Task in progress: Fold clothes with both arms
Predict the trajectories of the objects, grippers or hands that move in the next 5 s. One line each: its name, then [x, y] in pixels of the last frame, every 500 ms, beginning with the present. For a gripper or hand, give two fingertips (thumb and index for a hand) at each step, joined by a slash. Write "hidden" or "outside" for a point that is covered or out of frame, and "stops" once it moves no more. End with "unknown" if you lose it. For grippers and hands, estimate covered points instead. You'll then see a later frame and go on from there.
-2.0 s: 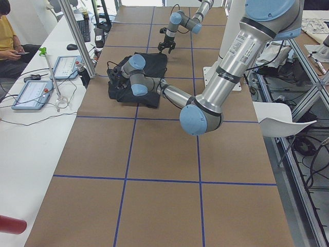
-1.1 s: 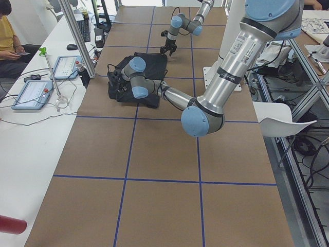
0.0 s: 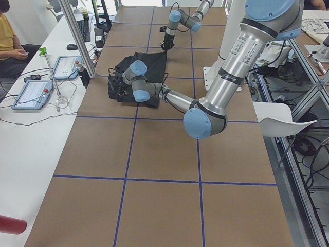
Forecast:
black garment: [140, 81] [156, 76] [168, 72] stops
human hand on the left: [24, 50]/[27, 54] [22, 51]/[25, 55] [20, 51]/[24, 56] [19, 51]/[23, 56] [18, 51]/[22, 56] [18, 52]/[22, 56] [18, 52]/[22, 57] [17, 52]/[21, 57] [15, 52]/[18, 56] [14, 52]/[15, 54] [14, 51]/[16, 54]
human hand on the right: [22, 49]/[25, 52] [21, 49]/[25, 52] [21, 49]/[25, 52] [21, 49]/[25, 52] [22, 49]/[26, 51] [21, 49]/[25, 51] [21, 49]/[24, 51] [19, 50]/[23, 52] [17, 50]/[20, 53] stops
robot's left gripper: [118, 94]/[115, 86] [119, 89]/[116, 81] [128, 83]/[126, 75] [144, 84]/[142, 76] [155, 95]/[152, 88] [158, 100]/[156, 94] [159, 102]/[157, 96] [159, 103]/[157, 97] [159, 103]/[157, 98] [159, 101]/[158, 99] [158, 98]/[158, 98]
robot's right gripper: [165, 54]/[165, 54] [181, 53]/[182, 53] [206, 56]/[207, 55] [197, 54]/[205, 50] [185, 50]/[194, 47] [184, 49]/[193, 47] stops

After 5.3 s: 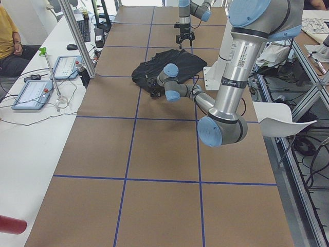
black garment: [168, 71] [160, 71] [149, 73] [145, 74] stops
human hand on the right: [16, 51]/[19, 55] [18, 51]/[20, 55] [20, 52]/[23, 55] [27, 48]/[29, 52] [34, 44]/[34, 49] stops
robot's left gripper: [151, 93]/[151, 93] [127, 84]/[127, 84] [109, 78]/[109, 78] [105, 74]/[105, 73] [111, 76]/[112, 65] [132, 79]/[133, 66] [147, 79]/[147, 67] [149, 82]/[149, 69] stops
robot's right gripper: [181, 49]/[191, 46] [178, 47]/[187, 45] [174, 44]/[183, 43] [172, 44]/[181, 43] [173, 51]/[181, 49] [181, 57]/[184, 53] [181, 63]/[181, 59] [179, 66]/[179, 63] [177, 67]/[177, 64] stops

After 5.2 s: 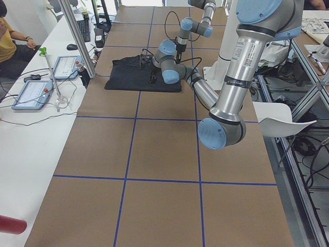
black garment: [144, 75] [147, 73] [150, 72] [153, 70] stops
human hand on the right: [35, 44]/[35, 49] [37, 43]/[38, 48] [39, 42]/[41, 46] [41, 41]/[44, 45] [42, 40]/[44, 44] [42, 39]/[44, 43] [42, 38]/[45, 42] [42, 40]/[45, 43] stops
robot's right gripper: [177, 65]/[177, 65] [183, 57]/[183, 57] [184, 57]/[184, 56] [182, 56]/[186, 53] [178, 56]/[185, 54] [179, 57]/[185, 55] [179, 58]/[186, 56] [180, 59]/[186, 57] [180, 59]/[185, 57] stops

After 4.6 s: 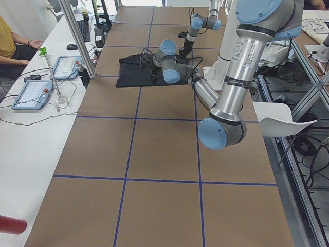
robot's left gripper: [150, 82]/[150, 69] [150, 82]/[150, 70] [154, 81]/[153, 69] [169, 79]/[165, 67] [187, 80]/[181, 71] [194, 84]/[188, 77] [194, 84]/[189, 78] [193, 85]/[189, 79] [191, 83]/[191, 82] [191, 80]/[191, 80] [193, 72]/[193, 71]
robot's right gripper: [181, 59]/[184, 58] [183, 58]/[183, 58] [184, 57]/[184, 57] [184, 57]/[185, 57] [184, 57]/[185, 57] [184, 57]/[185, 57] [184, 57]/[185, 57] [184, 57]/[185, 57] [184, 57]/[185, 57] [185, 56]/[185, 56] [187, 50]/[188, 50]

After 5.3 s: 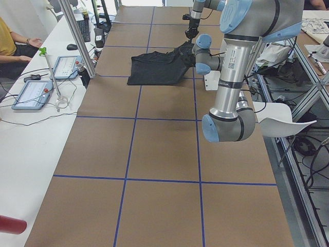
black garment: [160, 67] [155, 67] [150, 67] stops
human hand on the right: [39, 39]/[42, 42] [39, 40]/[42, 44] [39, 41]/[42, 45] [39, 41]/[42, 45] [39, 41]/[42, 45] [38, 37]/[42, 41] [36, 32]/[42, 37] [37, 35]/[42, 39] [39, 39]/[43, 42] [38, 37]/[43, 41] [38, 35]/[43, 40]
robot's left gripper: [191, 64]/[191, 64] [168, 60]/[168, 60] [144, 63]/[144, 62] [125, 73]/[122, 67] [123, 74]/[118, 63] [125, 76]/[124, 64] [129, 92]/[134, 81] [132, 124]/[141, 113] [139, 146]/[150, 134] [144, 155]/[154, 141] [145, 161]/[154, 147]
robot's right gripper: [189, 44]/[189, 44] [176, 42]/[177, 42] [156, 45]/[157, 45] [133, 49]/[138, 48] [127, 46]/[137, 44] [131, 41]/[138, 38] [142, 25]/[145, 20] [154, 11]/[155, 6] [161, 7]/[160, 2] stops

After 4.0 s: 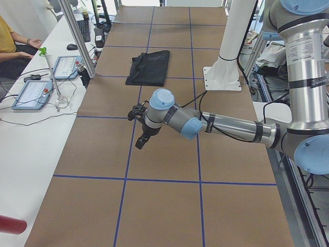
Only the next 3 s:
human hand on the left: [28, 54]/[33, 56] [28, 56]/[32, 58] [27, 58]/[31, 61] [27, 60]/[30, 62] [28, 58]/[32, 60] [29, 56]/[33, 58] [28, 59]/[31, 61]
robot's left gripper: [139, 147]/[150, 134] [144, 155]/[154, 141] [145, 162]/[154, 147] [146, 163]/[154, 147] [149, 162]/[157, 147] [148, 161]/[156, 145] [148, 160]/[156, 144]

